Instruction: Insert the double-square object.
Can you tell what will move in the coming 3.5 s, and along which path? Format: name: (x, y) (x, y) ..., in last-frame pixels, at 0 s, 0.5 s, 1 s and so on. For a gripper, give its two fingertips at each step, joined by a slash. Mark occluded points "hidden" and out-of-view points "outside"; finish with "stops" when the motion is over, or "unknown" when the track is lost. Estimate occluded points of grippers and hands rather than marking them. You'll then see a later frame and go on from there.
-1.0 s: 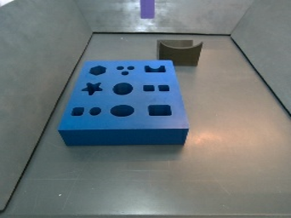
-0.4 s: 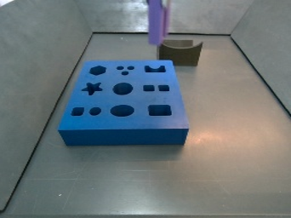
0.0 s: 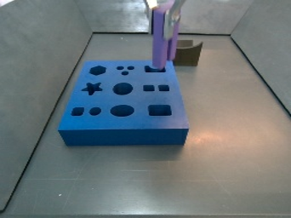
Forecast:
purple double-square peg: (165, 35) (164, 45) (163, 50) (160, 55) (157, 63) (157, 67) (157, 72) (154, 78)
gripper: (170, 37)/(152, 31) (162, 49)/(150, 40) (157, 54)/(152, 44) (151, 56)/(150, 46) (147, 65)/(147, 55) (147, 69)/(146, 59) (148, 71)/(148, 62) (142, 88)/(143, 78)

